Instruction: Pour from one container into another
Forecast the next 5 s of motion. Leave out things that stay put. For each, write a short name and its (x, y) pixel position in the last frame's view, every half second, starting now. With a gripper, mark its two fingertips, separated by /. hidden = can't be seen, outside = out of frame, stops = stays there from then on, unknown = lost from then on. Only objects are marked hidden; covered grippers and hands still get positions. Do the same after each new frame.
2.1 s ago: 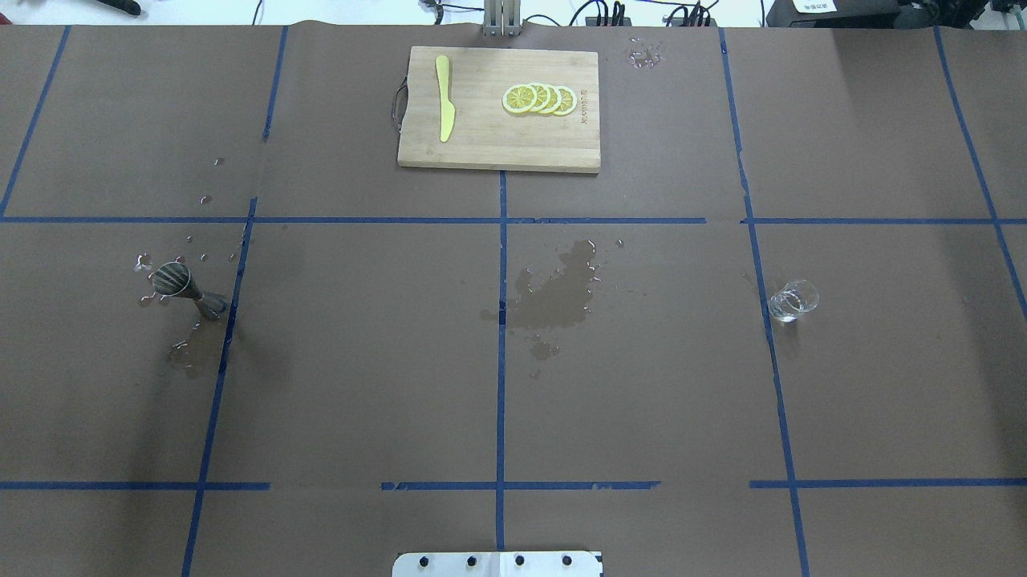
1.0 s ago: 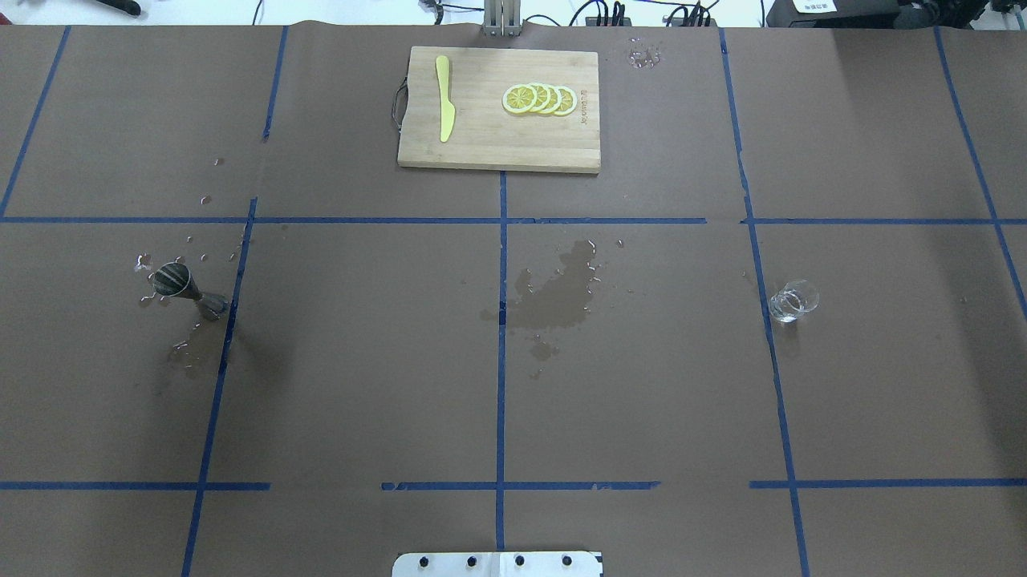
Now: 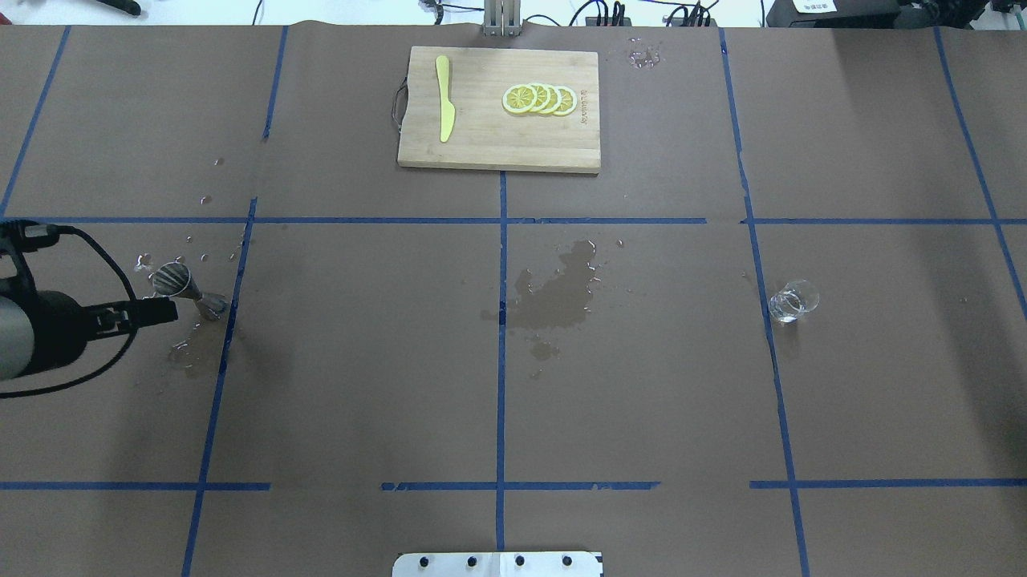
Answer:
robot's left gripper: (104, 322)/(173, 310) (148, 359)/(211, 340) (148, 332)/(210, 316) (179, 323)/(239, 309) (167, 311)/(225, 298) (163, 296)/(215, 284) (165, 287)/(213, 276) (171, 286)/(213, 276) (179, 284)/(215, 276) (185, 283)/(211, 277) (189, 282)/(208, 277)
robot's right gripper: outside outside outside (1017, 249)/outside (973, 267)/outside (965, 272)/outside stops

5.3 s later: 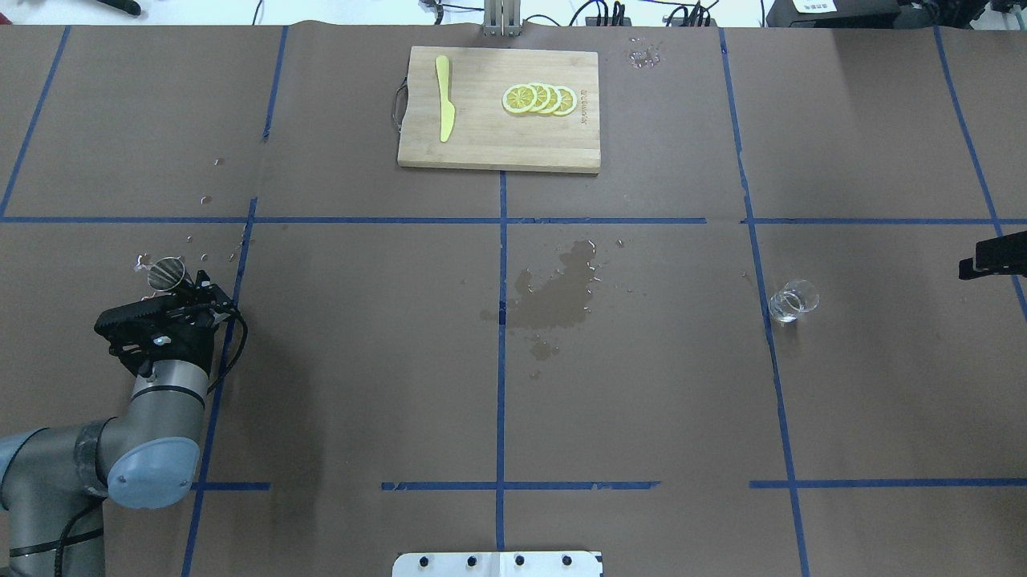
steel jigger: (183, 285) (186, 271) (190, 257) (196, 243) (215, 232) (235, 228) (244, 228) stops
robot's left gripper: (193, 277)/(206, 274) (195, 264)/(209, 260) (199, 246)/(213, 243) (215, 231)/(229, 230) (235, 215)/(251, 216) (249, 213)/(265, 215) (257, 213)/(272, 216) stops
robot's right gripper: (963, 271)/outside (937, 277)/(1007, 286) (875, 289)/(941, 291) (830, 296)/(895, 293) (808, 298)/(870, 294) (778, 292)/(840, 287) (758, 294)/(817, 288) (765, 293)/(823, 287) (765, 298)/(824, 292) (762, 303)/(817, 296) (753, 302)/(807, 295)

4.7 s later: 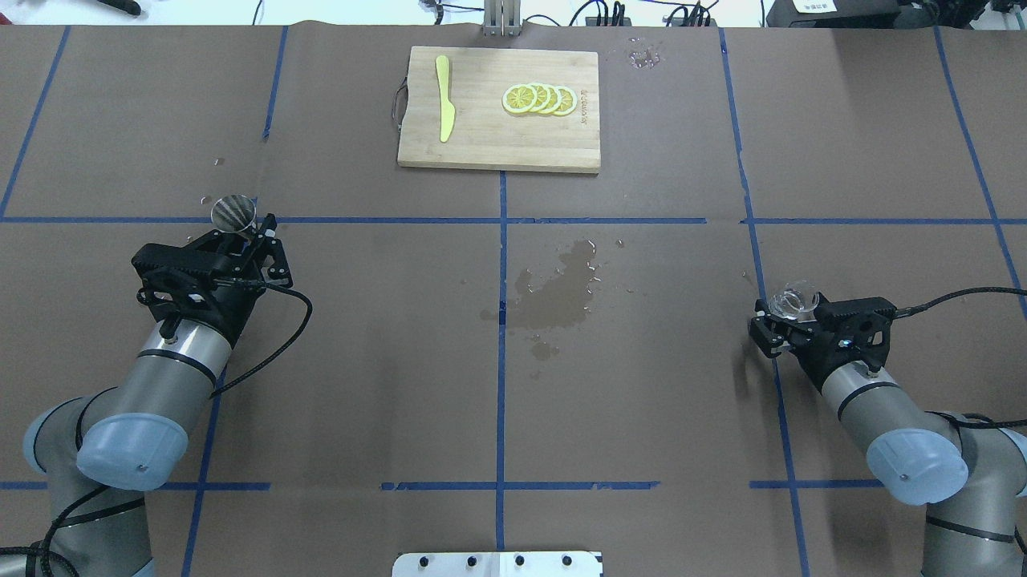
steel jigger: (249, 228) (249, 228) (250, 227) (266, 225) (282, 223) (338, 233) (401, 245) (462, 256) (491, 252) (520, 246) (538, 243)
small clear glass: (793, 301) (793, 301) (792, 300) (777, 288) (763, 276) (730, 260) (694, 243) (658, 226) (626, 214) (604, 206) (591, 198)
robot's left gripper: (259, 214)/(274, 217) (259, 214)/(275, 216) (260, 213)/(275, 216) (260, 212)/(276, 214) (281, 209)/(296, 211) (386, 227)/(401, 231) (444, 254)/(456, 262) (474, 255)/(485, 264) (502, 252)/(513, 260) (532, 245)/(542, 253) (546, 243)/(557, 252)
robot's right gripper: (758, 302)/(811, 295) (755, 302)/(808, 295) (762, 298)/(798, 294) (759, 291)/(789, 286) (736, 277)/(767, 272) (695, 249)/(726, 239) (666, 243)/(695, 226) (630, 237)/(659, 216) (608, 226)/(636, 201) (592, 221)/(619, 194) (581, 212)/(606, 182)

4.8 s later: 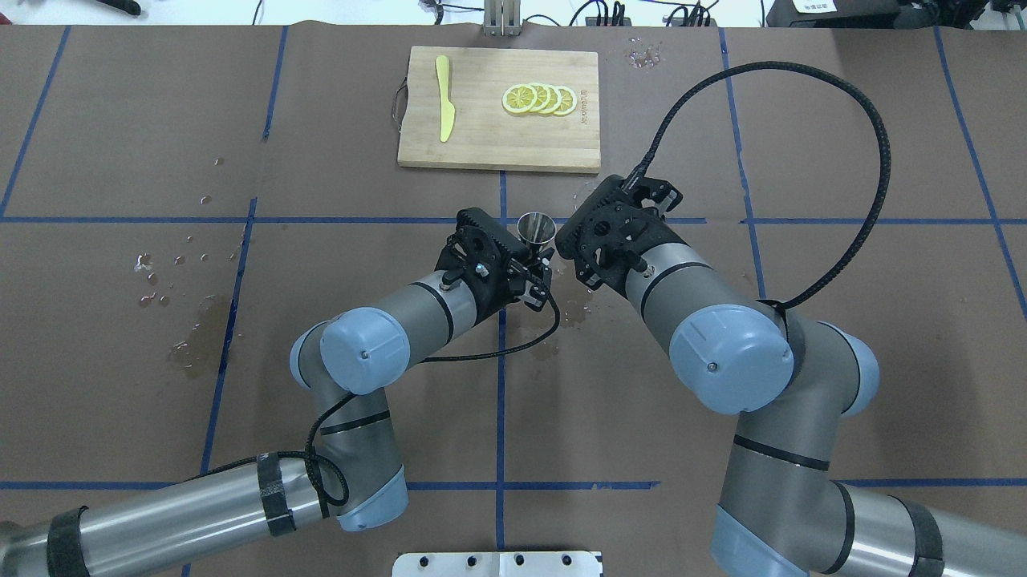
steel jigger: (536, 244) (543, 242) (547, 242) hidden hidden hidden hidden (552, 237) (552, 234) (551, 230) (545, 224)
small clear glass: (592, 200) (588, 193) (586, 185) (584, 172) (579, 173) (576, 172) (574, 170) (572, 169) (568, 171) (569, 176) (588, 158)
robot's left gripper: (543, 243)/(553, 252) (553, 242)/(563, 252) (558, 241)/(568, 250) (559, 240)/(569, 250) (560, 240)/(570, 250) (559, 237)/(569, 247) (559, 236)/(569, 247) (559, 236)/(569, 246) (558, 234)/(568, 244) (558, 228)/(568, 238) (556, 223)/(566, 233)
robot's right gripper: (584, 216)/(609, 187) (585, 205)/(608, 174) (588, 195)/(609, 162) (586, 179)/(603, 144) (579, 181)/(593, 145) (580, 182)/(589, 145) (581, 177)/(588, 140) (582, 171)/(588, 134) (578, 171)/(585, 135) (569, 179)/(583, 144) (581, 162)/(601, 127)

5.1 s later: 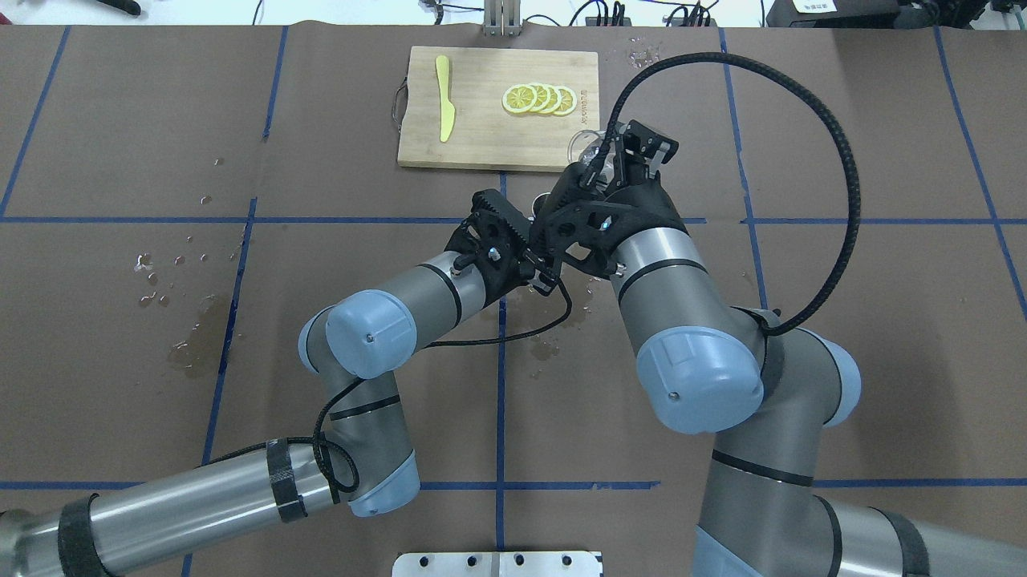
steel jigger: (544, 223) (521, 210) (479, 195) (400, 175) (301, 165) (188, 167) (133, 195) (146, 247) (168, 283) (182, 295) (188, 299)
small clear glass: (592, 154) (665, 147) (716, 155) (728, 189) (763, 207) (808, 220) (832, 229) (829, 235) (815, 240) (808, 249) (803, 262)
robot's left gripper: (555, 221)/(565, 231) (544, 204)/(555, 213) (495, 193)/(506, 202) (424, 165)/(437, 172) (316, 155)/(330, 161) (204, 163)/(219, 166) (136, 176)/(151, 174) (163, 236)/(177, 235) (181, 265)/(195, 264) (199, 281)/(214, 281) (202, 284)/(216, 284)
robot's right gripper: (594, 159)/(617, 124) (662, 151)/(699, 124) (687, 147)/(730, 133) (682, 192)/(717, 197) (724, 202)/(757, 209) (783, 218)/(820, 219) (802, 220)/(838, 221) (796, 226)/(830, 228) (783, 235)/(818, 236) (778, 245)/(813, 245) (775, 252)/(810, 252)

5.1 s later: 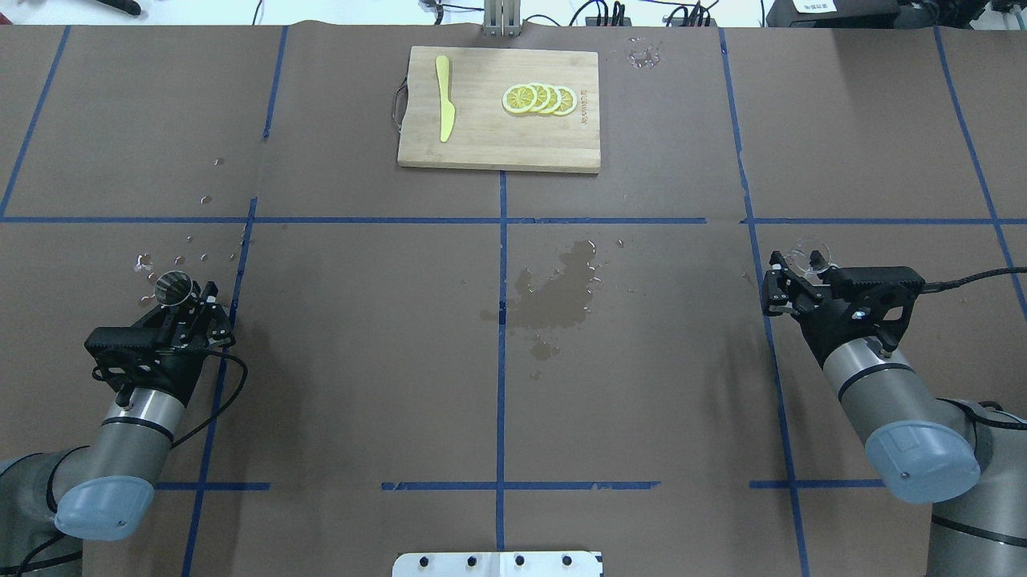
small clear glass: (802, 264) (798, 277) (799, 286) (798, 299) (801, 309) (799, 318) (794, 326) (786, 329) stops
robot's left gripper: (202, 284)/(216, 284) (199, 284)/(219, 285) (185, 288)/(236, 291) (165, 298)/(227, 308) (136, 314)/(198, 330) (107, 335)/(167, 354) (91, 344)/(150, 364) (84, 338)/(143, 357) (86, 336)/(144, 355) (83, 334)/(139, 355) (69, 336)/(126, 358)
robot's right gripper: (774, 254)/(809, 254) (772, 266)/(806, 265) (772, 275)/(806, 274) (770, 287)/(804, 287) (773, 297)/(806, 297) (776, 305)/(808, 305) (772, 315)/(804, 314) (762, 320)/(809, 320) (752, 327)/(811, 326) (779, 346)/(840, 345) (794, 385)/(856, 382)

